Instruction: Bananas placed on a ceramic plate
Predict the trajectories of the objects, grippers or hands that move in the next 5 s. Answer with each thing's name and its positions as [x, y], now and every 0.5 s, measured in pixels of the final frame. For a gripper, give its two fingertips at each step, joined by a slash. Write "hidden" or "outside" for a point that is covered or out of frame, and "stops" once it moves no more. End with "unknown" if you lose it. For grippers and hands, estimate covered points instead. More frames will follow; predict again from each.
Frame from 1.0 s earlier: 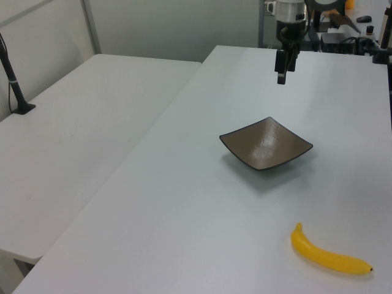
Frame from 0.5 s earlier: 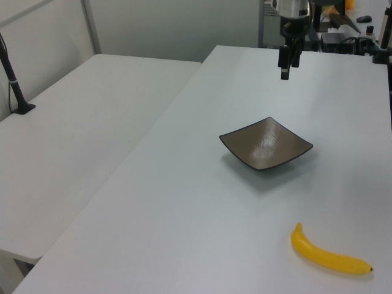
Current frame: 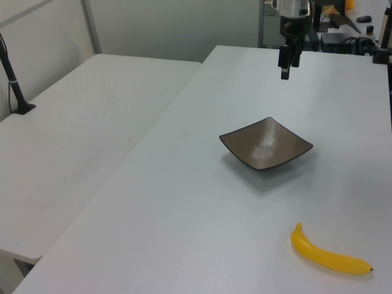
yellow banana: [326, 257] [326, 257] [326, 257] [326, 257] [326, 257] [326, 257] [326, 257] [326, 256] [323, 239] [316, 204] [300, 166]
gripper: [295, 68]/[285, 79] [296, 65]/[285, 74] [300, 81]/[288, 91] [314, 111]/[304, 125] [329, 148]/[322, 168] [323, 206]/[315, 230] [332, 237]/[322, 262] [323, 251]/[318, 267] [315, 245]/[313, 253] [323, 212]/[324, 220] [296, 165]/[297, 173]

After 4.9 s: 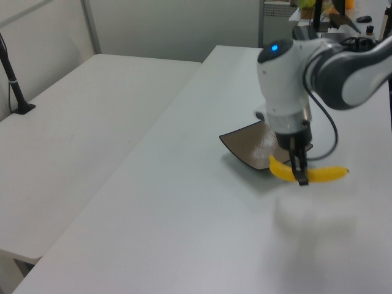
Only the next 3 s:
yellow banana: [305, 173] [290, 147] [269, 128] [266, 138] [264, 147] stops
gripper: [305, 178]/[305, 186] [289, 150]/[288, 157] [267, 129]/[264, 135] [262, 124]/[250, 138] [260, 108]/[248, 124] [275, 89]/[268, 106] [284, 67]/[277, 81]

